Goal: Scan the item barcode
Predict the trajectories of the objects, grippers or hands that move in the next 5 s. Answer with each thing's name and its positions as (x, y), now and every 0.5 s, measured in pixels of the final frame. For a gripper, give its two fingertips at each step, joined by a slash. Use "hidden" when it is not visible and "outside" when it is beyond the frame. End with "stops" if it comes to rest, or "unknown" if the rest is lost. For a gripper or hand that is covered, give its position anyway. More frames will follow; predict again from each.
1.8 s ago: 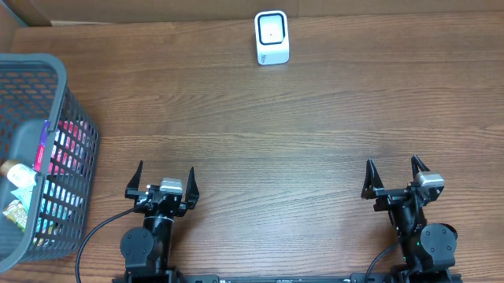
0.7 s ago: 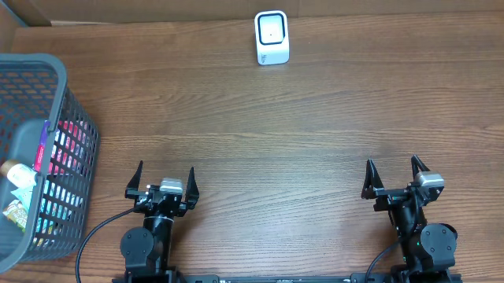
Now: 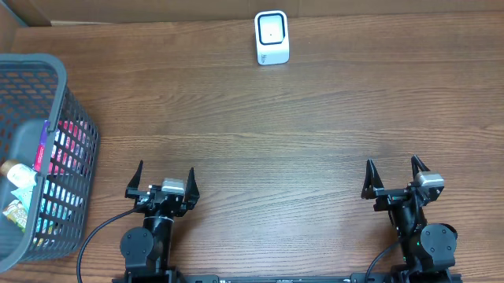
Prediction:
left gripper: (143, 160)/(192, 167) (142, 147)/(194, 160) (142, 135)/(197, 152) (146, 121)/(198, 140) (161, 101)/(191, 111) (130, 77)/(142, 99) (50, 103)/(71, 121) (32, 129)/(47, 142) (14, 156)/(24, 164) (19, 166)/(30, 176) (21, 178)/(35, 189)
right gripper: (369, 160)/(414, 156) (372, 156)/(418, 149) (374, 153)/(423, 143) (373, 143)/(420, 134) (361, 108)/(388, 110) (348, 99)/(364, 90) (346, 100)/(362, 89) (342, 103)/(357, 89) (337, 106)/(351, 88) stops

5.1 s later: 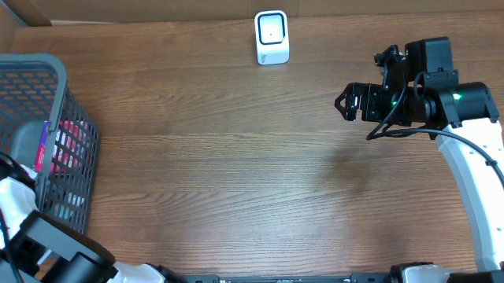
teal wipes packet: (43, 203) (20, 183) (49, 166) (157, 154) (264, 141) (262, 147) (260, 152) stops
left gripper: (20, 182)/(35, 192) (8, 165)/(20, 174) (45, 148)/(55, 159) (159, 134)/(164, 147) (272, 119)/(272, 135) (166, 93)/(172, 108) (59, 67)/(71, 81) (16, 108)/(29, 119) (11, 143)/(23, 152) (32, 148)/(41, 160) (38, 145)/(46, 157)

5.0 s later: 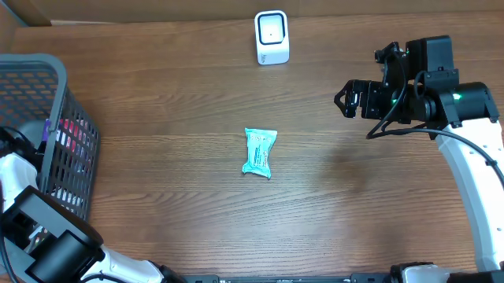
pink and purple pack: (61, 146) (61, 153) (59, 163) (57, 167) (57, 167) (58, 167) (60, 167) (1, 108) (124, 89) (217, 138) (218, 146)
left gripper: (38, 145)/(46, 157) (39, 143)/(49, 154) (38, 146)/(47, 157) (33, 141)/(41, 154) (33, 138)/(43, 151) (35, 147)/(43, 159) (36, 157)/(44, 168) outside (109, 101)/(118, 124) (205, 116)/(206, 138) (205, 99)/(211, 118)

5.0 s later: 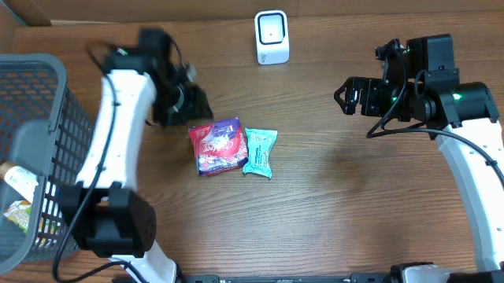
teal wipes packet: (259, 153) (259, 153) (259, 153) (259, 153) (259, 153) (259, 153) (259, 153) (259, 153) (259, 153) (262, 153) (282, 151)
pink and purple pack: (218, 146) (218, 146) (218, 146) (218, 146) (218, 146) (218, 146) (218, 146) (218, 146) (218, 146) (222, 146) (243, 146)
white tube with gold cap: (37, 186) (37, 186) (37, 186) (37, 186) (36, 186) (31, 183) (18, 147) (52, 85) (148, 94) (189, 136) (207, 140)
left gripper: (205, 99)/(211, 118) (58, 122)/(67, 136) (6, 141)/(16, 154) (17, 159)/(26, 171) (26, 171)/(35, 184) (27, 164)/(36, 177) (18, 125)/(26, 140) (51, 74)/(59, 94) (151, 92)/(157, 115) (200, 131)/(201, 149) (223, 133)/(222, 153)

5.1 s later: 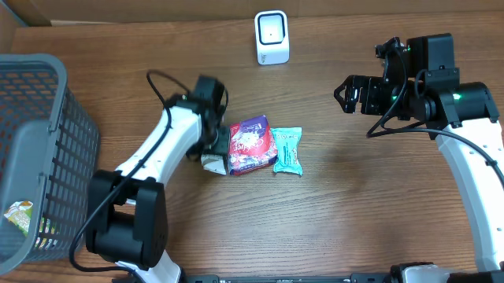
green and yellow sachet: (29, 219) (29, 219) hidden (29, 219) (29, 219) hidden hidden (4, 140) (68, 71) (165, 118) (194, 151)
left gripper: (228, 130)/(227, 152) (159, 49)/(161, 80) (13, 118)/(35, 132) (25, 178)/(16, 206) (31, 187)/(25, 212) (31, 200)/(26, 219) (24, 177)/(20, 194) (15, 129)/(13, 146) (61, 69)/(72, 94) (173, 99)/(176, 124) (200, 138)/(202, 157)

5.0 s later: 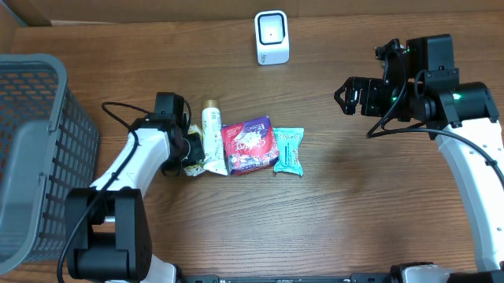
teal wipes packet: (289, 151) (307, 156) (315, 157) (315, 157) (315, 157) (315, 157) (316, 157) (319, 157) (323, 157) stops
pink and purple pack: (250, 145) (269, 143) (276, 144) stops
white tube with gold cap: (213, 138) (235, 131) (240, 136) stops
green and yellow sachet: (194, 151) (215, 138) stops
left gripper: (200, 138)/(202, 157) (217, 120)/(218, 142) (209, 90)/(211, 117) (196, 52)/(199, 91) stops
right gripper: (335, 96)/(349, 79) (335, 99)/(349, 81) (335, 105)/(349, 87) (332, 127)/(344, 108) (331, 149)/(343, 133) (321, 159)/(334, 142) (319, 165)/(332, 147) (329, 159)/(340, 141) (338, 150)/(346, 133) (301, 168)/(315, 154) (307, 173)/(321, 157)

